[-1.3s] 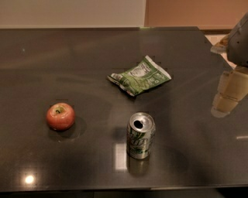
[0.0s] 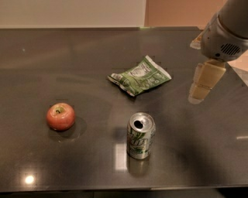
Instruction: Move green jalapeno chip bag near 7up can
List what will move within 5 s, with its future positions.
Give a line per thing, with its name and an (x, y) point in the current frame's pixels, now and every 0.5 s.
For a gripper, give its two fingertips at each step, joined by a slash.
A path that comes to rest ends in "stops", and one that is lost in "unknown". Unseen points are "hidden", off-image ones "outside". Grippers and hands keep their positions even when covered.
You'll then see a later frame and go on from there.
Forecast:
green jalapeno chip bag: (140, 77) (140, 77) (140, 77) (140, 77) (140, 77) (140, 77) (140, 77) (139, 77) (140, 81) (148, 81) (158, 82)
robot gripper: (195, 102)/(192, 46) (172, 93)/(172, 46) (157, 91)/(159, 49) (148, 91)/(150, 54) (143, 93)/(144, 59) (140, 95)/(141, 63) (136, 96)/(138, 67) (135, 90)/(135, 74) (135, 90)/(134, 80) (144, 88)/(143, 78) (155, 89)/(153, 79)

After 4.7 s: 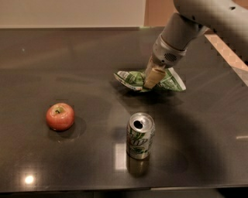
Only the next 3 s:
green jalapeno chip bag: (151, 81) (162, 85) (174, 92) (184, 105) (192, 117) (193, 126) (192, 131)
robot gripper: (147, 87)/(146, 78) (158, 91)/(157, 81) (170, 99)/(168, 88) (180, 112)/(177, 99) (187, 124)/(184, 111) (187, 133)/(184, 119) (184, 138)/(181, 124)

